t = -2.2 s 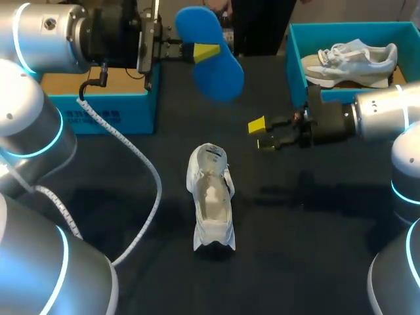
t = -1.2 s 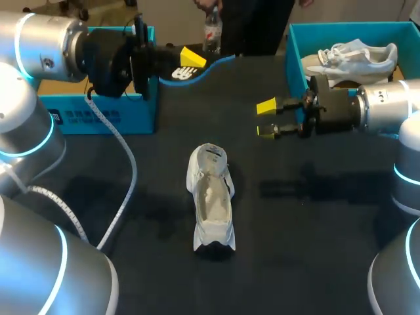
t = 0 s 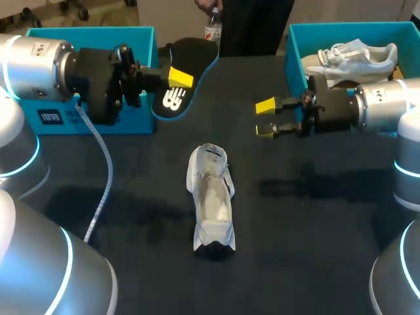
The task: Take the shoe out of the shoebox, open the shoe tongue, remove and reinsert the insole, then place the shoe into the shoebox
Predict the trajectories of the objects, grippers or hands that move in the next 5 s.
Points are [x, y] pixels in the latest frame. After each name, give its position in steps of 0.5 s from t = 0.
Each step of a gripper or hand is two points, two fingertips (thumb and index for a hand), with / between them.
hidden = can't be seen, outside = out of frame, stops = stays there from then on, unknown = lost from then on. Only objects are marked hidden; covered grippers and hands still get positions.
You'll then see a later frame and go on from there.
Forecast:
black and blue insole: [186, 77] [189, 98] [192, 119] [199, 130] [213, 126] [217, 128] [217, 128] [216, 127] [217, 124] [221, 125] [225, 131]
human hand on the left: [220, 10]/[212, 13] [217, 6]/[209, 8] [214, 1]/[207, 3] outside [137, 10]/[129, 13] [126, 9]/[117, 11] [149, 12]/[140, 14] [182, 17]/[173, 19] [169, 15]/[160, 16] outside [96, 18]/[87, 22]
human hand on the right: outside outside outside outside outside outside outside [227, 24]/[234, 30] [244, 29]/[248, 41] [197, 22]/[201, 32] outside
robot's left gripper: [192, 84]/[192, 85] [192, 97]/[192, 98] [196, 130]/[196, 131] [206, 139]/[206, 140] [224, 135]/[224, 136] [227, 138]/[227, 139] [228, 137]/[228, 137] [227, 136]/[227, 137] [228, 139]/[228, 139] [218, 133]/[217, 143] [185, 100]/[180, 124]
robot's right gripper: [256, 111]/[257, 130] [256, 111]/[256, 130] [246, 100]/[249, 121] [243, 96]/[246, 117] [228, 105]/[232, 127] [224, 109]/[226, 121] [222, 111]/[223, 117] [223, 111]/[223, 116] [222, 113]/[223, 115] [226, 116]/[226, 117] [230, 121]/[230, 122]

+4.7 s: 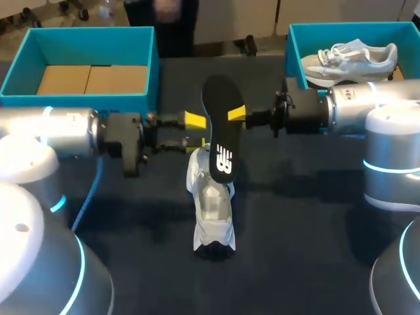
human hand on the left: outside [96, 18]/[87, 22] outside outside outside [30, 16]/[26, 29] outside outside outside [184, 25]/[176, 33] [197, 13]/[189, 22]
robot's left gripper: [204, 123]/[203, 142] [180, 91]/[171, 116] [189, 61]/[172, 90] [213, 41]/[180, 64] [240, 40]/[199, 56] [248, 47]/[203, 49] [240, 53]/[195, 52] [219, 61]/[175, 71] [208, 59]/[171, 82] [195, 64]/[170, 94] [189, 81]/[172, 111]

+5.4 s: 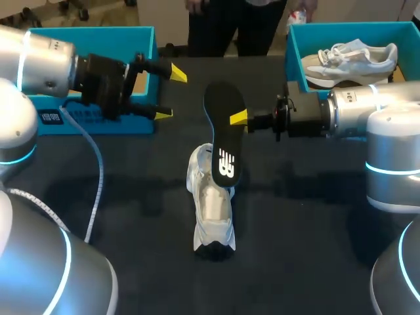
black and blue insole: [225, 132] [224, 133] [222, 135] [222, 135] [222, 135] [221, 136] [218, 139] [204, 144] [187, 147] [182, 156] [184, 171]
human hand on the left: [207, 3]/[199, 14] [204, 13]/[199, 23] [202, 21]/[199, 29] [201, 18]/[199, 26] [203, 18]/[201, 26] [205, 18]/[203, 26] stops
human hand on the right: [297, 10]/[308, 20] [290, 5]/[300, 11] [285, 1]/[293, 5] stops
robot's left gripper: [185, 81]/[173, 112] [202, 96]/[193, 125] [207, 94]/[200, 123] [217, 102]/[214, 124] [225, 106]/[223, 119] [225, 111]/[225, 113] [225, 113]/[225, 115] [210, 121]/[210, 123] [194, 127]/[193, 129] [195, 130]/[195, 132] [192, 143]/[191, 145]
robot's right gripper: [230, 123]/[230, 123] [228, 124]/[228, 125] [228, 125]/[228, 126] [227, 125]/[228, 126] [228, 125]/[228, 126] [228, 125]/[228, 126] [236, 125]/[237, 133] [252, 122]/[254, 133] [262, 144]/[262, 136] [266, 155]/[262, 135] [268, 170]/[264, 143]

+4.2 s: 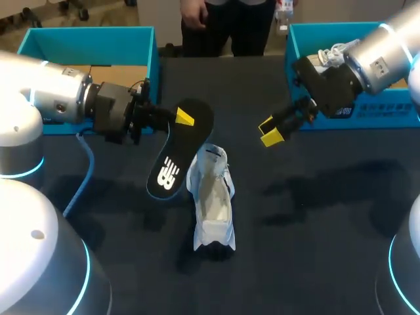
black and blue insole: [182, 148] [183, 162] [184, 177] [191, 194] [196, 214] [197, 222] [197, 223] [198, 223] [200, 223] [201, 224] [203, 225]
robot's left gripper: [193, 124]/[192, 126] [195, 140]/[194, 143] [194, 152]/[194, 155] [199, 168]/[199, 171] [206, 190]/[206, 193] [205, 200]/[205, 203] [207, 202]/[207, 205] [209, 202]/[209, 205] [211, 206]/[211, 208] [211, 207]/[211, 209] [212, 210]/[212, 213]
robot's right gripper: [263, 144]/[261, 133] [267, 168]/[263, 142] [273, 185]/[266, 156] [266, 207]/[262, 176] [265, 218]/[260, 186] [259, 225]/[255, 193] [252, 226]/[248, 193] [244, 225]/[241, 193] [238, 223]/[235, 190] [238, 224]/[236, 191] [241, 225]/[239, 192]

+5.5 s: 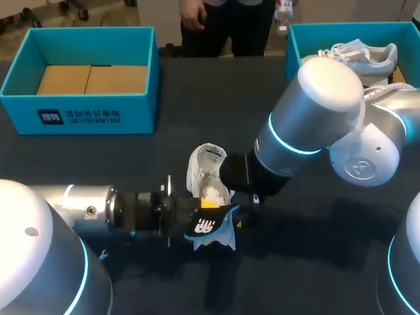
black and blue insole: [211, 220] [215, 216] [215, 215] [216, 215] [218, 211] [218, 208] [217, 205] [217, 204] [217, 202] [216, 199] [215, 197]
robot's left gripper: [219, 209]/[219, 211] [220, 205]/[220, 208] [218, 205]/[218, 208] [219, 206]/[218, 208] [219, 203]/[219, 205] [220, 194]/[220, 208] [225, 199]/[225, 204] [222, 203]/[222, 206] [226, 200]/[225, 204] [226, 196]/[225, 204] [224, 204]/[223, 206]

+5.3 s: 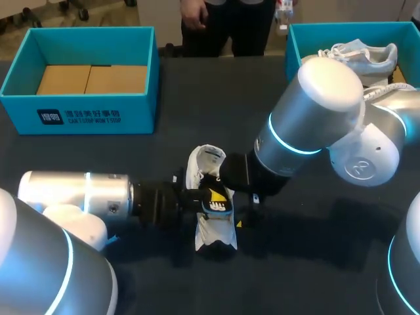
robot's left gripper: [225, 201]/[224, 203] [224, 196]/[223, 207] [219, 203]/[218, 206] [222, 202]/[222, 204] [222, 197]/[220, 210] [215, 206]/[215, 208] [223, 199]/[221, 210] [211, 203]/[209, 212] [213, 208]/[212, 209] [210, 200]/[205, 210] [204, 192]/[198, 199]
robot's right gripper: [241, 225]/[239, 192] [241, 225]/[239, 192] [241, 225]/[239, 192] [241, 225]/[239, 192] [241, 225]/[239, 192] [241, 225]/[239, 192] [241, 225]/[239, 192] [241, 225]/[239, 192] [241, 225]/[239, 192] [242, 222]/[239, 189] [280, 208]/[271, 177]

